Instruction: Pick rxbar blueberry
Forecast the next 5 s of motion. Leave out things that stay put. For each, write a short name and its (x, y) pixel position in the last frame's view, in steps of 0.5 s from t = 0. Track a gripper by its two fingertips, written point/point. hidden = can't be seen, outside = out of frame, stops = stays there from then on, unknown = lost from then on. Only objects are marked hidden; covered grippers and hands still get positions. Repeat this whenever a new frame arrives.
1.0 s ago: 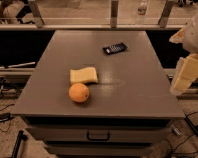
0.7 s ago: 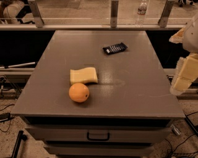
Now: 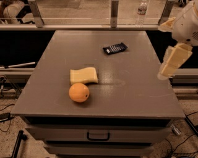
dark blue rxbar: (115, 49) (115, 49) (115, 49) (115, 49) (115, 49) (115, 49) (115, 49) (115, 49) (115, 49) (114, 49) (111, 52)
robot gripper: (161, 77)/(159, 28) (145, 60)/(146, 16) (132, 46)/(135, 10) (125, 47)/(132, 17) (121, 50)/(129, 24) (116, 55)/(125, 29) (111, 56)/(120, 31) (108, 56)/(117, 34) (107, 57)/(116, 36) (108, 59)/(115, 40) (109, 58)/(111, 46)

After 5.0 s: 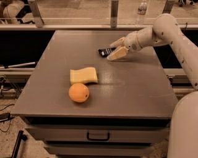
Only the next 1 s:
dark blue rxbar: (111, 52) (112, 52) (115, 52)
robot gripper: (109, 58)/(111, 46) (111, 55)/(112, 47) (116, 54)/(115, 46)

